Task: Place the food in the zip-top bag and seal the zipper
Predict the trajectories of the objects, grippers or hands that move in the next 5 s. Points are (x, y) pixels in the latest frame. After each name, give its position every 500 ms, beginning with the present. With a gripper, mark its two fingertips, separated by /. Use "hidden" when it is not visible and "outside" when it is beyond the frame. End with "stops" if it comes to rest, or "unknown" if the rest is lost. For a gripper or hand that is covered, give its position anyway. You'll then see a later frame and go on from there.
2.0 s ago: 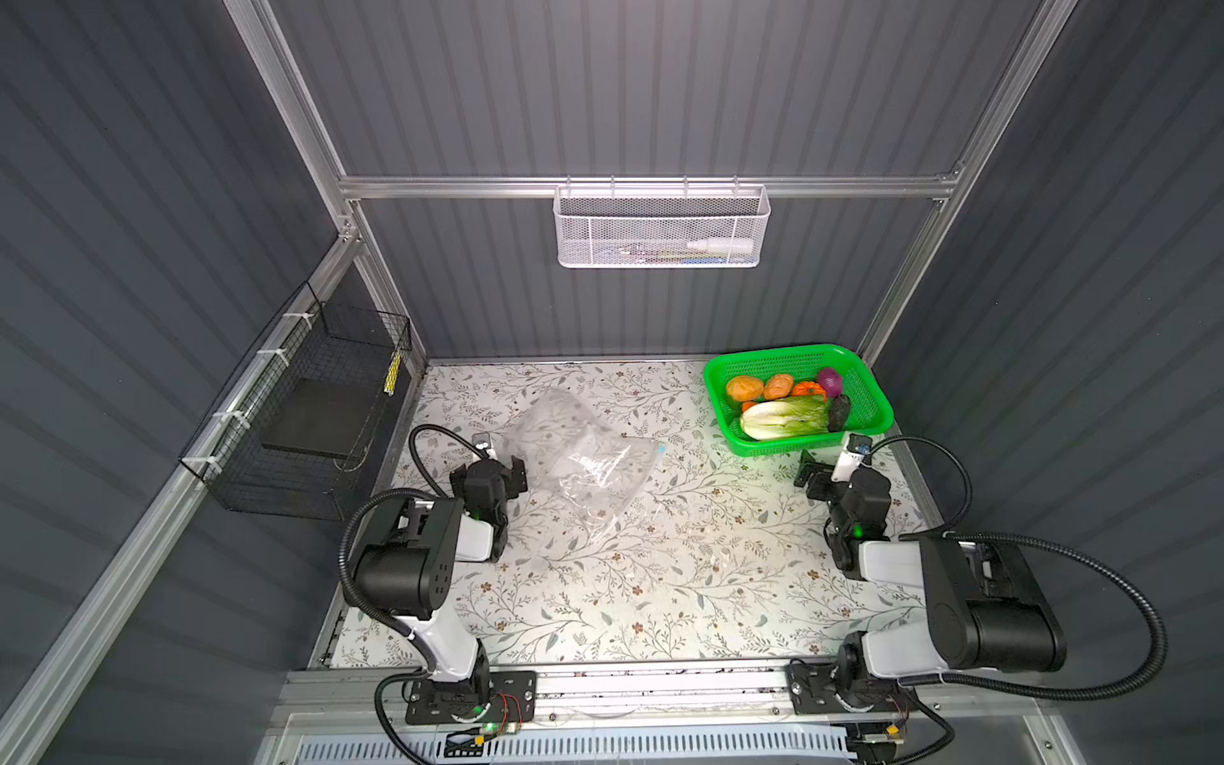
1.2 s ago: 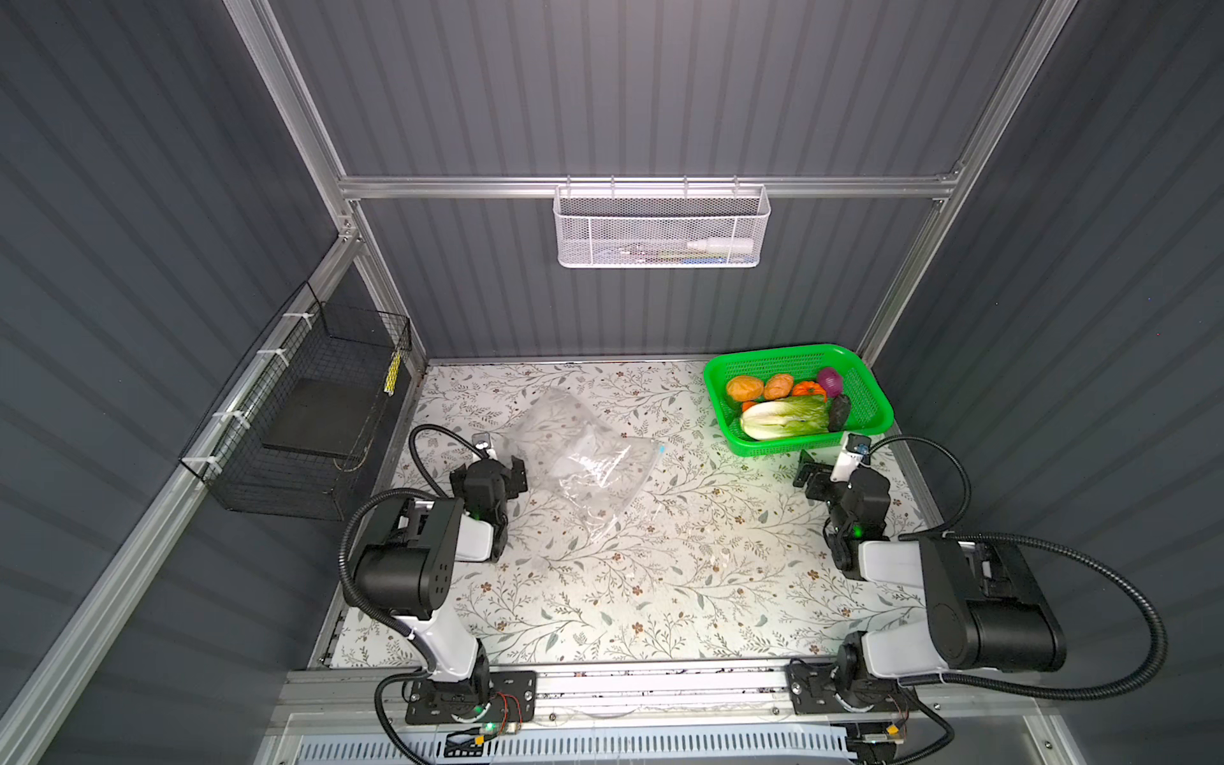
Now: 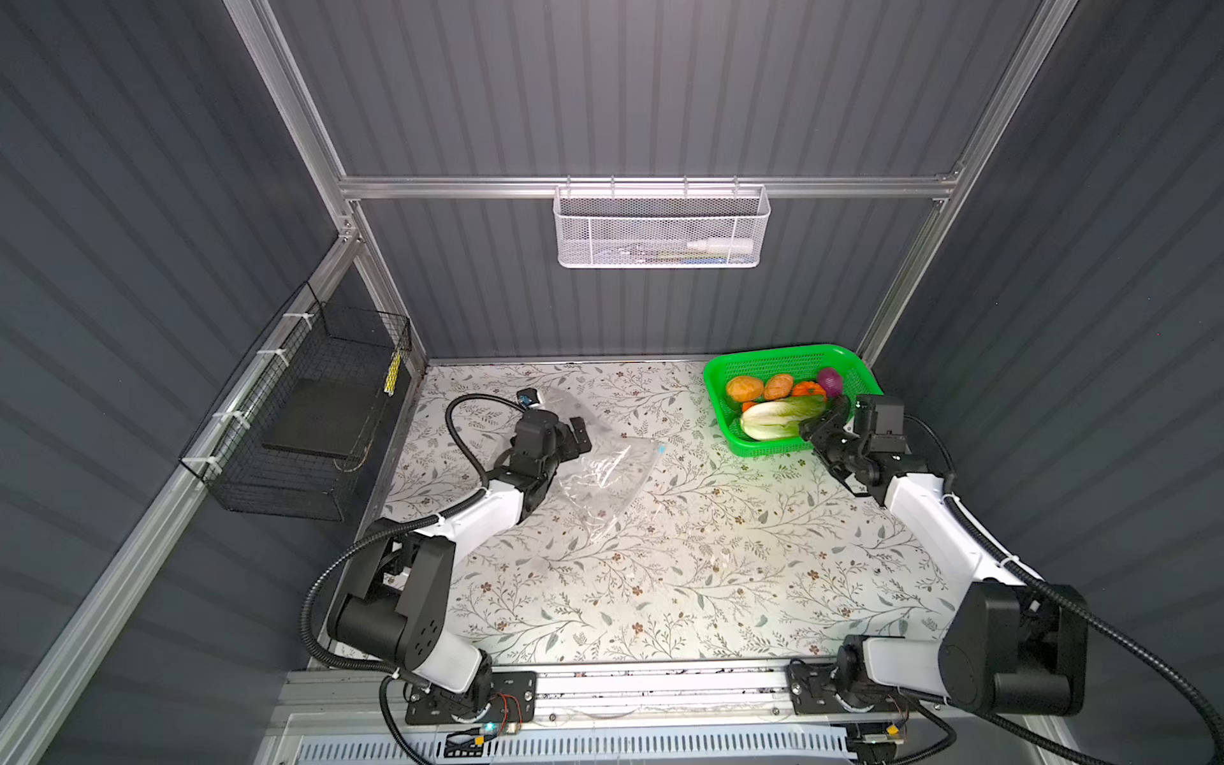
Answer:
green plastic basket: (798, 398) (798, 398) (792, 393) (776, 401) (746, 441) (748, 458) stops
clear zip-top bag: (579, 451) (579, 451) (579, 451) (579, 451) (579, 451) (579, 451) (579, 451) (579, 451) (574, 448) (558, 435) (561, 424)
orange-brown potato: (778, 386) (778, 386) (773, 382) (751, 394) (715, 441) (713, 462) stops
yellow-orange potato: (744, 388) (744, 388) (739, 387) (723, 408) (699, 466) (702, 493) stops
orange carrot: (755, 404) (755, 404) (753, 402) (742, 421) (725, 472) (732, 494) stops
napa cabbage: (784, 417) (784, 417) (780, 413) (773, 421) (762, 457) (768, 475) stops
purple onion: (830, 381) (830, 381) (822, 372) (790, 369) (734, 398) (721, 412) (721, 415) (721, 415) (721, 415) (721, 415) hidden
red-orange tomato: (809, 394) (809, 394) (803, 388) (779, 390) (736, 425) (729, 441) stops
dark eggplant: (840, 409) hidden hidden (811, 392) (764, 410) (754, 421) (755, 423) (755, 423) (755, 423) (755, 423) hidden
robot's left gripper: (538, 434)/(580, 421) (545, 440)/(587, 428) (547, 442)/(588, 430) (544, 436)/(586, 423) (544, 436)/(586, 424) (565, 438)/(604, 437) (609, 462)/(637, 473) (628, 485)/(646, 499) (628, 489)/(628, 490) (617, 455)/(618, 455) (623, 426)/(624, 427)
robot's right gripper: (804, 421)/(822, 443) (770, 426)/(784, 448) (769, 426)/(777, 440) (786, 438)/(789, 443) (794, 473)/(798, 476) (811, 487)/(831, 494) (814, 437)/(859, 458) (818, 425)/(860, 448) (812, 425)/(853, 448) (743, 426)/(780, 438) (658, 427)/(675, 434)

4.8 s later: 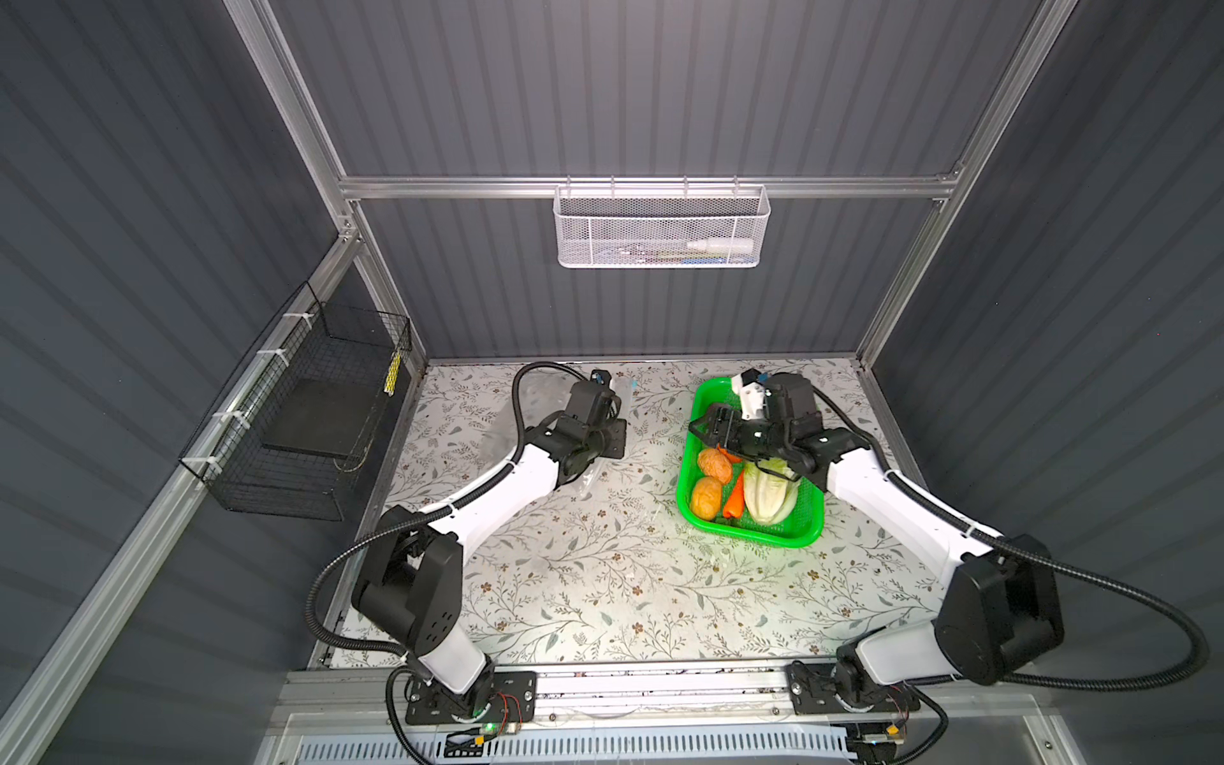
clear zip-top bag: (555, 423) (570, 427) (576, 428) (579, 430) (581, 432) (583, 432) (586, 434) (584, 433) (579, 432) (578, 434) (566, 448)
robot's left gripper: (614, 430)/(615, 430) (626, 435)/(627, 435) (628, 429)/(629, 429) (621, 431)/(629, 431) (613, 431)/(639, 432) (615, 433)/(644, 437) (623, 434)/(634, 436) (625, 430)/(626, 431) (606, 418)/(607, 418) (618, 425)/(619, 425) (631, 429)/(632, 429)
robot's right gripper: (691, 426)/(713, 433) (643, 419)/(654, 424) (639, 421)/(649, 427) (640, 424)/(640, 424) (640, 428)/(640, 428) (640, 426)/(640, 426) (639, 427)/(639, 427) (631, 421)/(631, 421) (640, 440)/(640, 440) (651, 425)/(669, 430) (703, 448)/(731, 449)

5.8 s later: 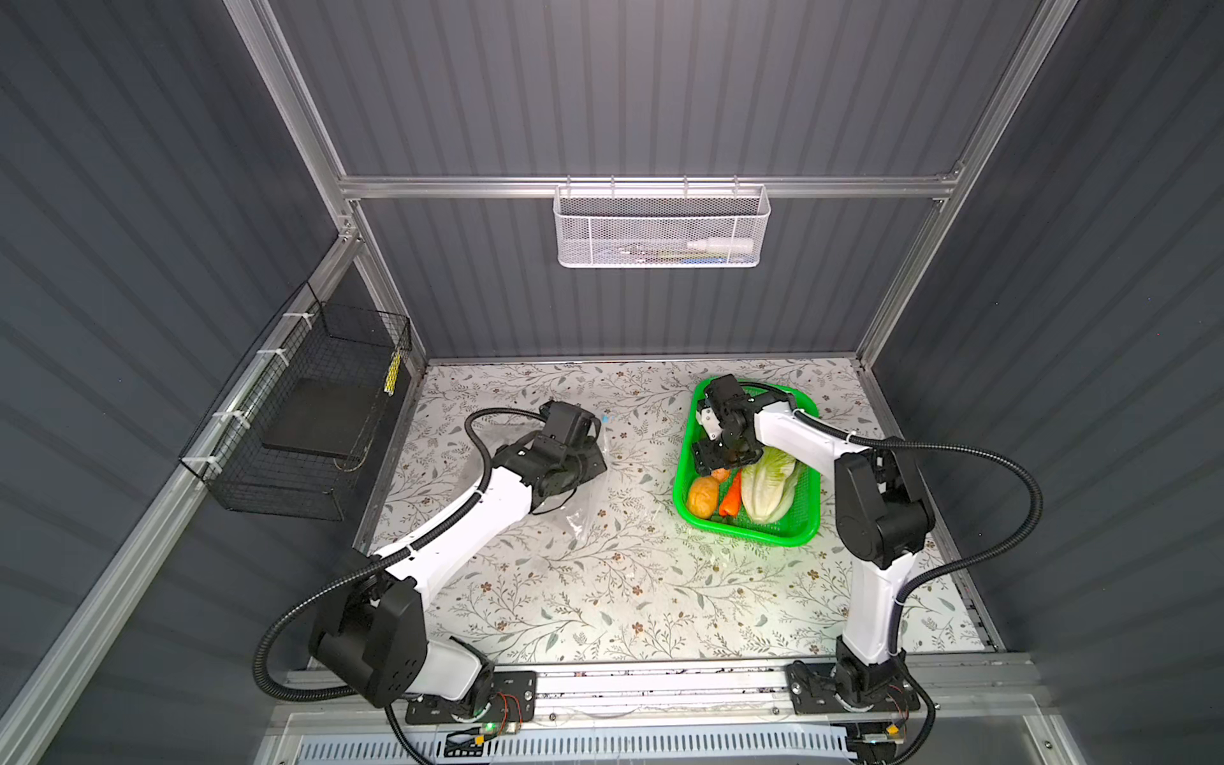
clear zip-top bag: (545, 472) (557, 462) (571, 456) (583, 446) stops
orange-brown potato: (713, 465) (714, 457) (700, 429) (667, 422) (650, 421) (641, 434) (604, 458) (572, 460) (557, 455) stops
robot's left gripper: (590, 463)/(591, 462) (618, 451)/(619, 451) (628, 438)/(628, 437) (638, 435)/(639, 434) (637, 429)/(638, 428) (637, 421)/(638, 421) (636, 418)/(637, 417) (632, 416)/(633, 416) (629, 418)/(630, 417) stops
robot's right gripper: (698, 466)/(727, 458) (704, 464)/(725, 458) (706, 424)/(727, 421) (655, 417)/(669, 417) (647, 422)/(659, 424) (635, 435)/(647, 438) (622, 442)/(642, 445) (625, 438)/(649, 439) (678, 411)/(703, 413) (699, 473)/(726, 478) (690, 488)/(716, 493)

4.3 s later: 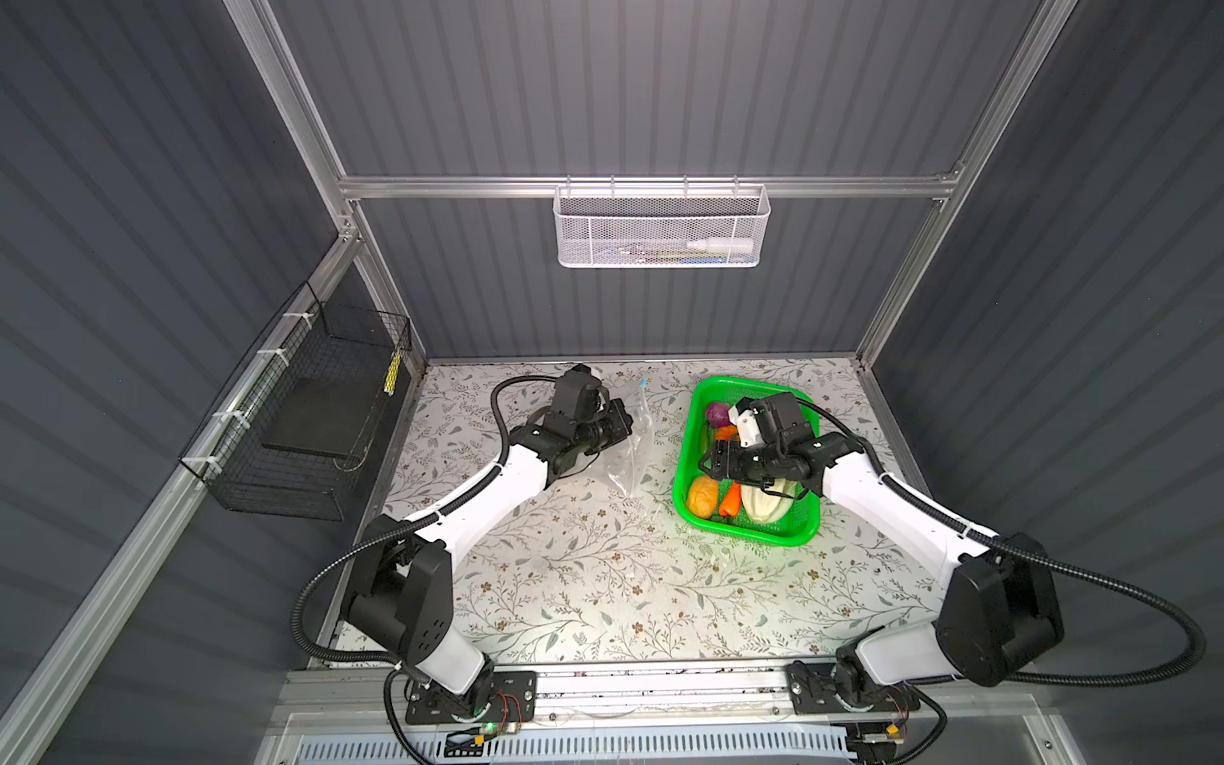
yellow-orange potato: (702, 497) (702, 497) (701, 495) (709, 472) (686, 446) (654, 437) (627, 456) (574, 464) (566, 465) stops
robot's right gripper: (700, 462)/(727, 467) (695, 483)/(722, 489) (688, 485)/(712, 489) (700, 464)/(721, 468) (680, 442)/(698, 443) (644, 435)/(659, 434) (630, 435)/(651, 435) (637, 427)/(661, 427) (698, 418)/(714, 422) (701, 422)/(713, 424) (699, 430)/(711, 431)

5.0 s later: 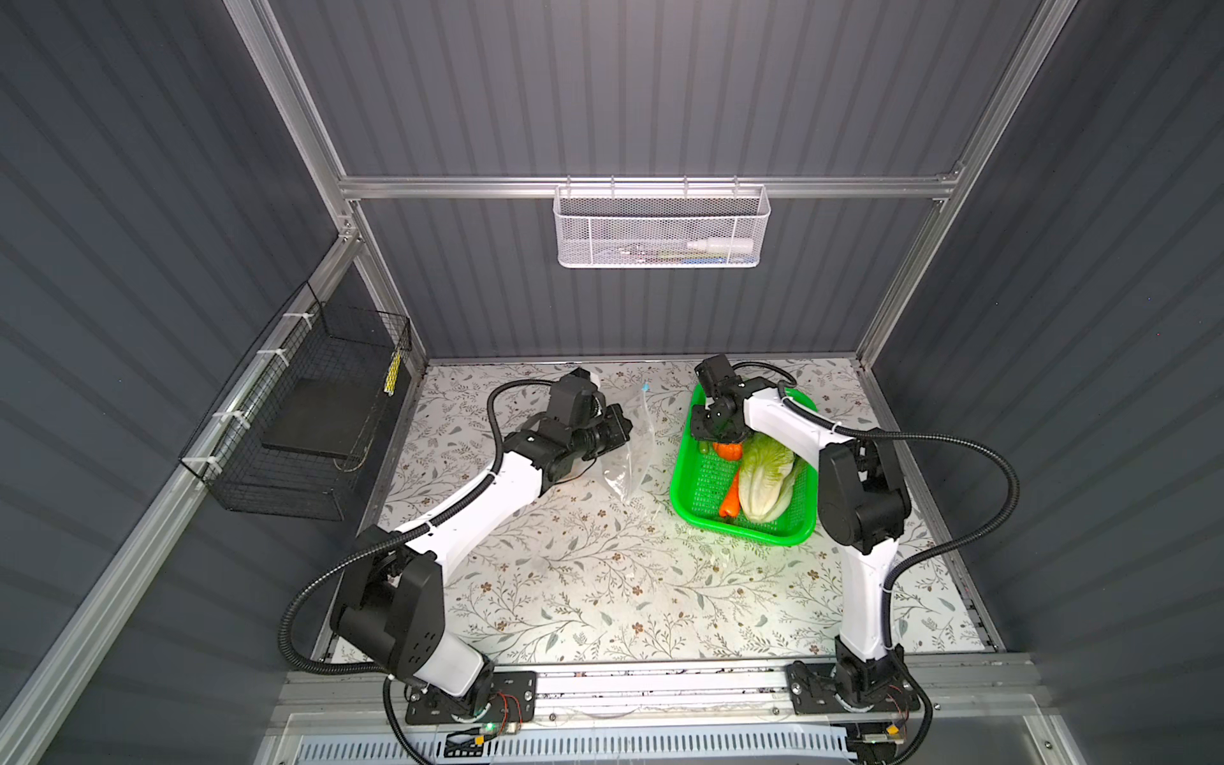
small green pepper: (704, 440) hidden (704, 440) (704, 440) (704, 440) hidden hidden (706, 425) (676, 426) (646, 435) (625, 442)
robot's right gripper: (699, 430)/(710, 431) (700, 438)/(712, 439) (702, 435)/(710, 436) (707, 422)/(714, 423) (699, 433)/(709, 434) (699, 438)/(711, 438) (700, 439)/(706, 439) (702, 430)/(707, 431) (686, 429)/(691, 429) (646, 444)/(650, 444) (624, 441)/(629, 439)

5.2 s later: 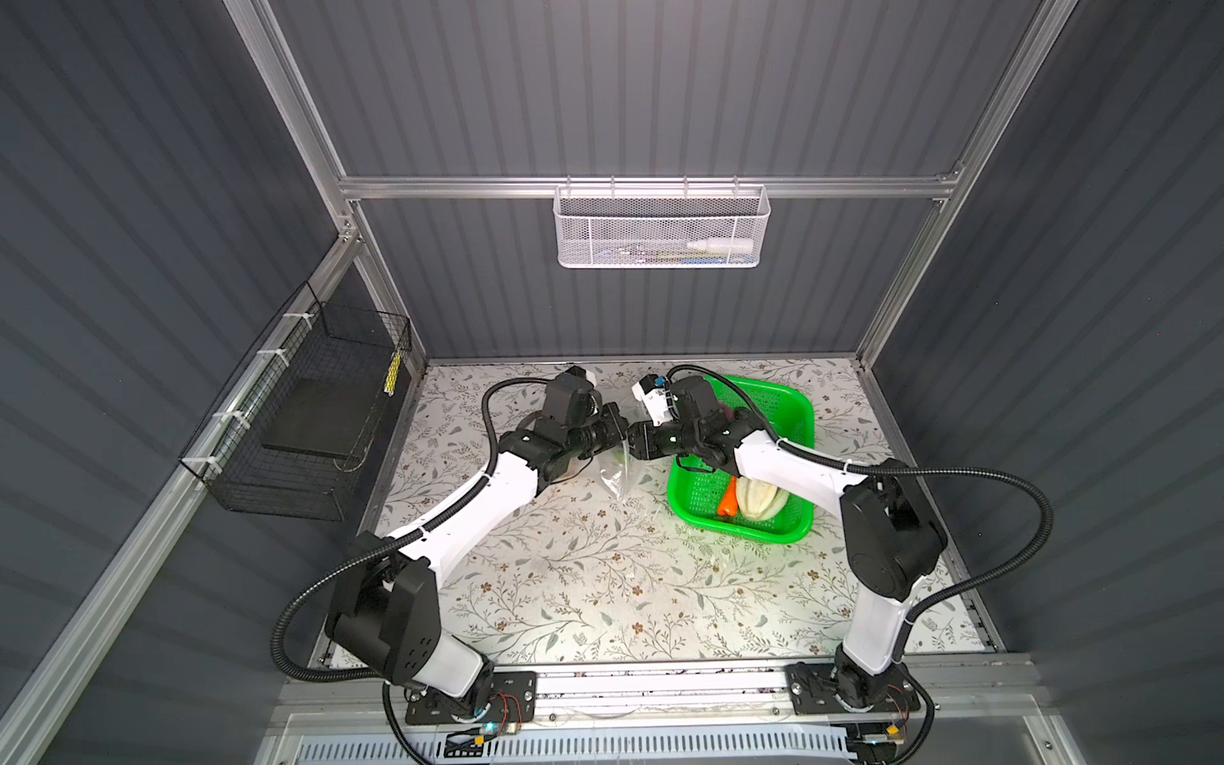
orange carrot: (729, 497) (729, 497) (729, 497) (729, 497) (728, 497) (725, 494) (723, 492) (724, 487) (727, 473) (715, 433) (685, 390)
robot's right gripper: (617, 440)/(625, 438) (632, 430)/(651, 426) (694, 452)/(722, 447) (718, 506)/(748, 500) (710, 518)/(737, 515) (698, 506)/(729, 509) (704, 489)/(732, 497) (715, 489)/(727, 492) (721, 469)/(732, 474) (704, 424)/(714, 427) (672, 380)/(680, 381)

